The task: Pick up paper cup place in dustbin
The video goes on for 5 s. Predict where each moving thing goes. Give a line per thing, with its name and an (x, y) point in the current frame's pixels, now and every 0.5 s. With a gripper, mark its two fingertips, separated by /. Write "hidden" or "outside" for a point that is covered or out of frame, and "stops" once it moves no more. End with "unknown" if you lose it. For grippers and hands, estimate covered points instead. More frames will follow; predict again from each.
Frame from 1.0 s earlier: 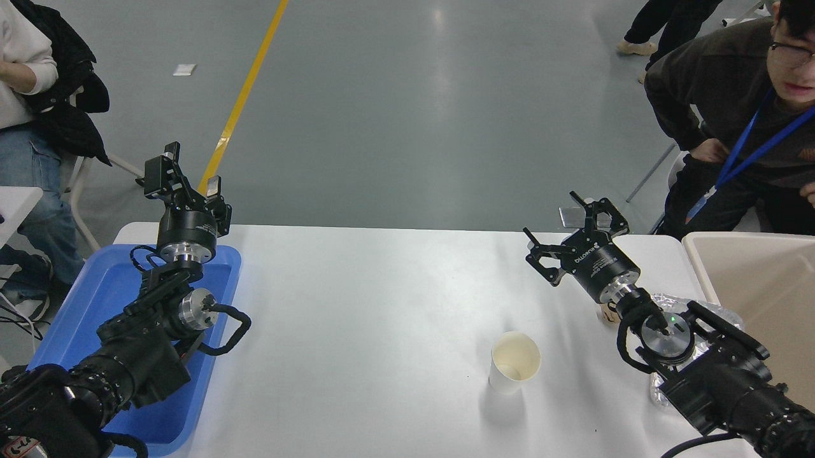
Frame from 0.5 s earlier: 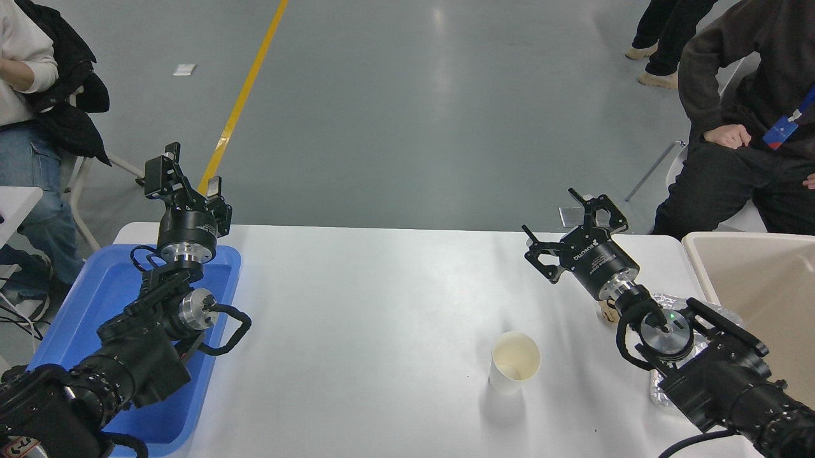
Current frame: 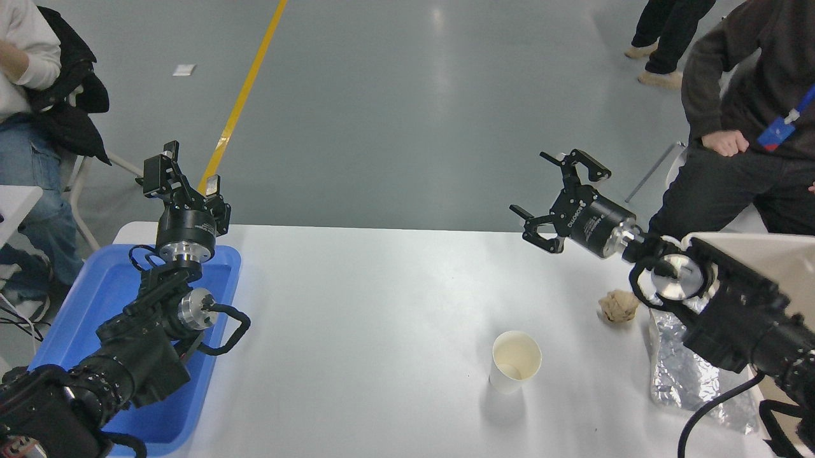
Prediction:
white paper cup: (513, 363) (513, 363) (513, 363) (513, 363) (513, 363) (513, 363) (513, 363) (513, 363) (520, 358) (550, 336) (633, 263)
robot's right gripper: (537, 156)/(511, 205) (523, 157)/(550, 197) (561, 207)/(617, 206) (610, 254)/(679, 241) (620, 271)/(698, 262) (564, 284)/(627, 276) (534, 329)/(585, 319) (524, 351)/(573, 342) (541, 361)/(541, 361) (560, 340)/(560, 340) (651, 260)/(651, 260)

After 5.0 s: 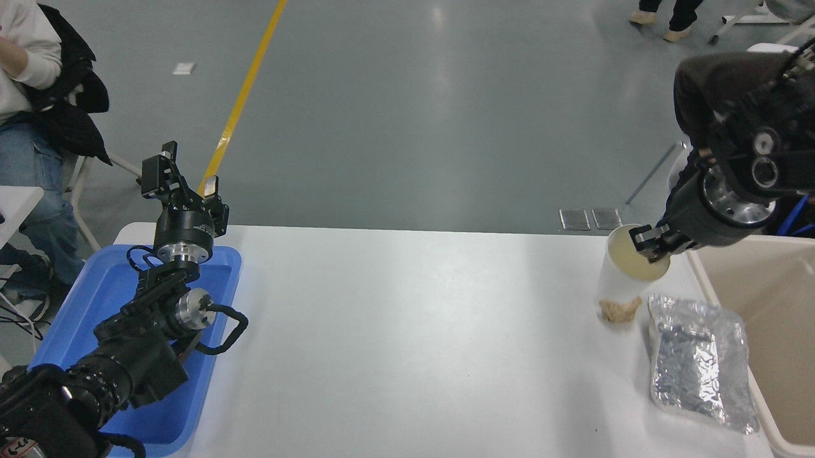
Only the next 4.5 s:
white paper cup: (632, 263) (690, 228) (804, 219) hidden (801, 314) (759, 335) hidden hidden hidden hidden
robot's right gripper: (649, 261)/(649, 261) (711, 223)/(711, 223) outside outside outside (799, 299)/outside (752, 276)/outside (662, 254)/(725, 261) (602, 272)/(668, 266) unknown

